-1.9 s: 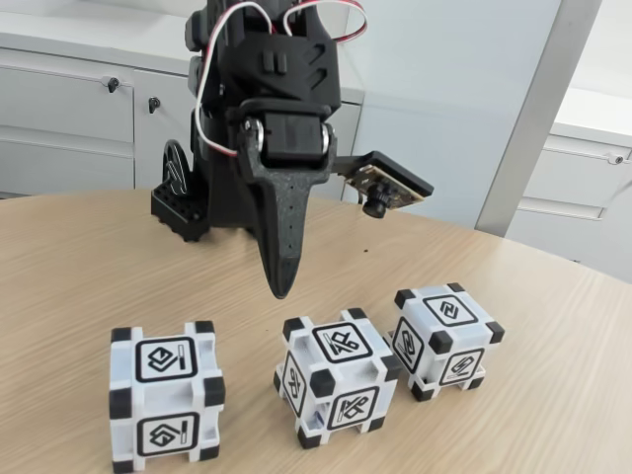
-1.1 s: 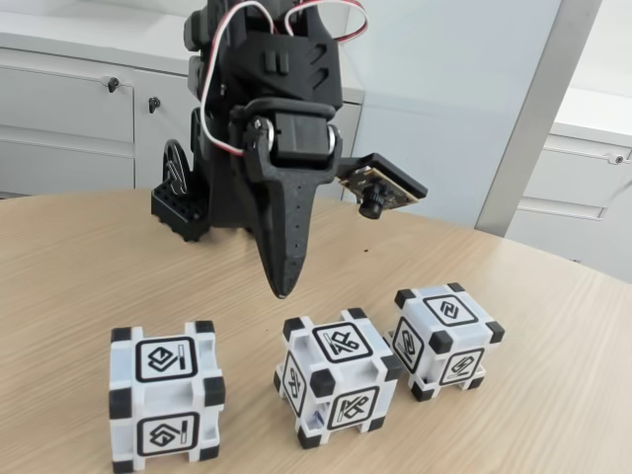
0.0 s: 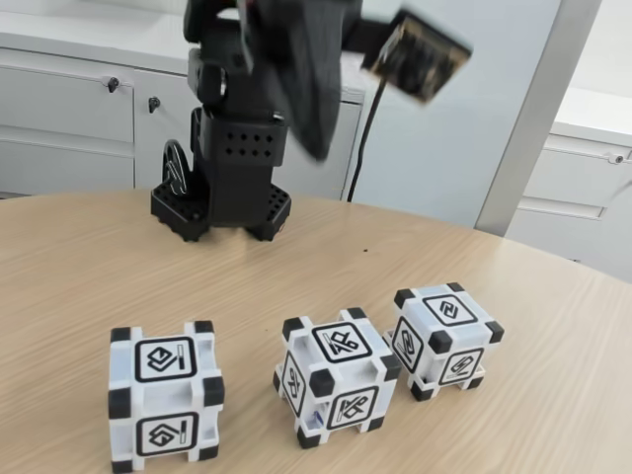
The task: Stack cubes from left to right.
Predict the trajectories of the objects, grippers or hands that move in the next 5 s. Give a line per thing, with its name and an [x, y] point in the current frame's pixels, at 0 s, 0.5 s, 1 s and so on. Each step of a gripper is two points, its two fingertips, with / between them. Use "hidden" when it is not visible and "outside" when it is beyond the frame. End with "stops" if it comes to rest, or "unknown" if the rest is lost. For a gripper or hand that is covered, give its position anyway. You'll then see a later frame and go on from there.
white cube with paperclip-like symbol: [444, 340] [444, 340] [444, 340] [444, 340] [444, 340] [444, 340] [443, 339] [441, 336] [449, 304] [464, 252] [479, 200]
gripper: [308, 164]/[308, 164] [391, 150]/[391, 150] [455, 201]/[455, 201] [438, 219]/[477, 253] [453, 229]/[511, 281] [435, 294]/[488, 369] [450, 280]/[507, 347] [422, 300]/[466, 373] [418, 306]/[451, 360] [417, 303]/[447, 354] [492, 199]/[556, 215]

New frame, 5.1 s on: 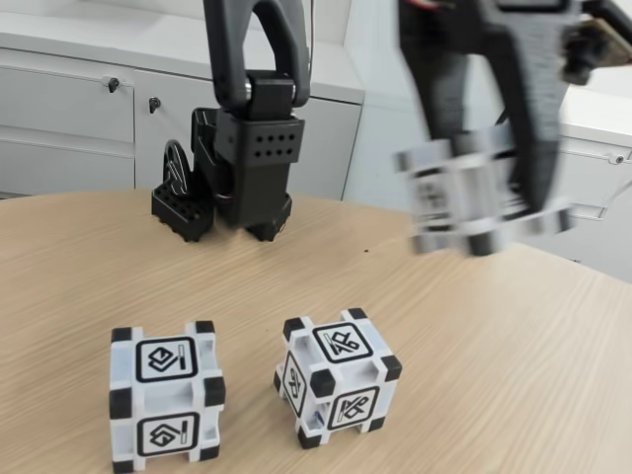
white cube with paperclip-like symbol: [482, 190] [357, 223] [233, 257] [139, 298] [145, 300] [141, 300] [150, 305] [159, 310] stops
gripper: [471, 200]/[533, 214] [241, 216]/[239, 235] [168, 255]/[150, 297] [164, 290]/[156, 338] [163, 291]/[163, 341] [162, 291]/[155, 340] [174, 282]/[169, 333] [174, 280]/[167, 345] [174, 271]/[166, 348] [231, 188]/[278, 199] [312, 221]/[386, 258]

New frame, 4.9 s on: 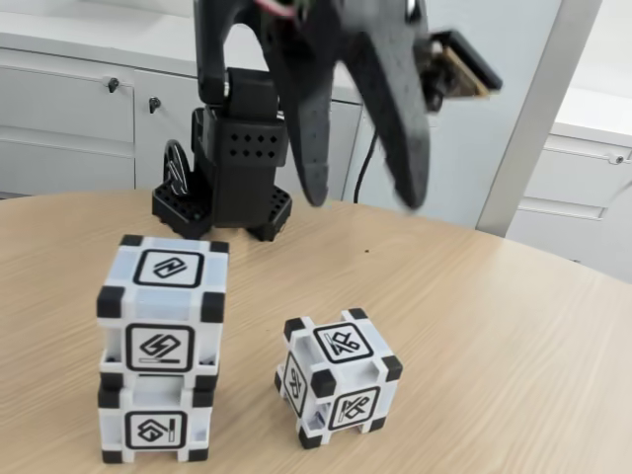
white cube with scissors-like symbol: [337, 376] [337, 376] [337, 376] [337, 376] [337, 376] [336, 375] [335, 364] [348, 336] [380, 263] [385, 110] [199, 63]
gripper: [317, 204]/[398, 225] [314, 298]/[380, 373] [338, 302]/[412, 375] [325, 302]/[389, 377] [321, 302]/[382, 379] [313, 336]/[366, 422] [308, 345]/[341, 404] [307, 342]/[337, 398] [358, 282]/[402, 311] [380, 155]/[432, 112] [190, 122]/[164, 51]

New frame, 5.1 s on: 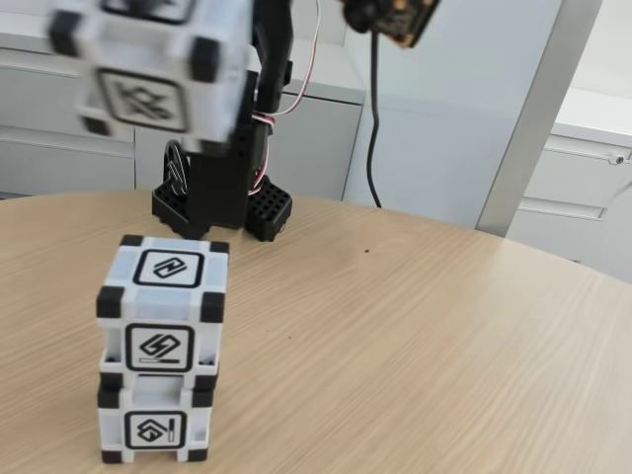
white cube with scissors-like symbol: [153, 59] [132, 90] [145, 120] [169, 132] [196, 137] [213, 140] [176, 135] [177, 163] [188, 170] [199, 169] [207, 167]
gripper: [158, 118]/[120, 47] [145, 170]/[112, 133] [152, 177]/[125, 150] [188, 184]/[185, 171] [199, 186]/[201, 174] [198, 186]/[201, 174] [167, 182]/[157, 168] [170, 209]/[163, 211] [179, 210]/[171, 212] [189, 208]/[184, 208] [197, 204]/[195, 209]

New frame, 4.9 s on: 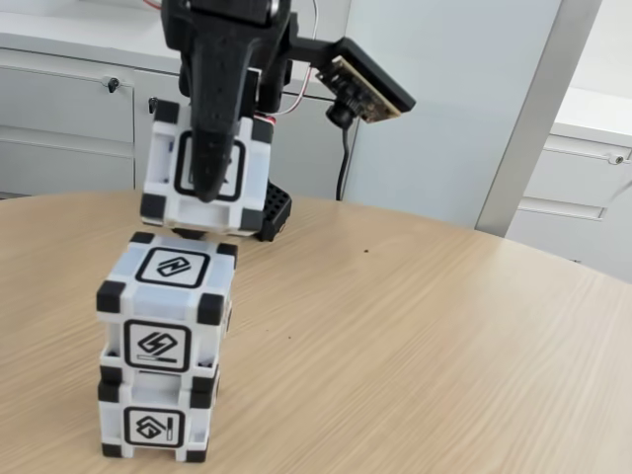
white cube with scissors-like symbol: [207, 169] [205, 161] [202, 154] [200, 148] [198, 145] [197, 144] [197, 177] [196, 219] [197, 242] stops
gripper: [197, 205]/[195, 210] [195, 190]/[192, 185] [193, 190]/[189, 186] [188, 190]/[183, 180] [188, 190]/[183, 179] [186, 190]/[181, 179] [186, 197]/[181, 189] [186, 212]/[182, 216] [186, 207]/[181, 212] [196, 157]/[188, 134] [260, 17]/[261, 13]

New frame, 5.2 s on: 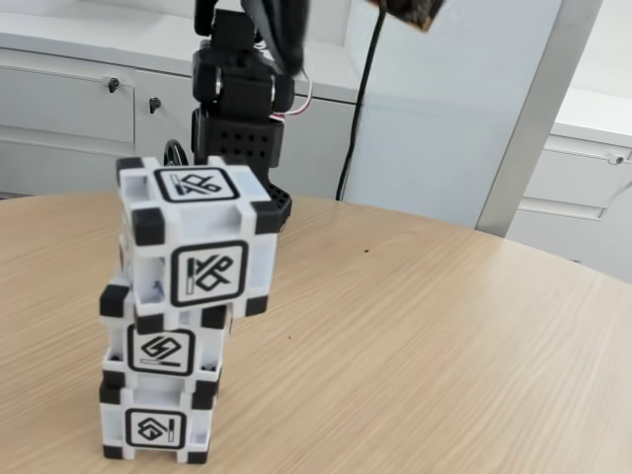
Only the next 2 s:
gripper: [283, 72]/[283, 72] [315, 218]/[315, 218] [296, 293]/[296, 293] [288, 295]/[288, 295] [281, 295]/[281, 295]

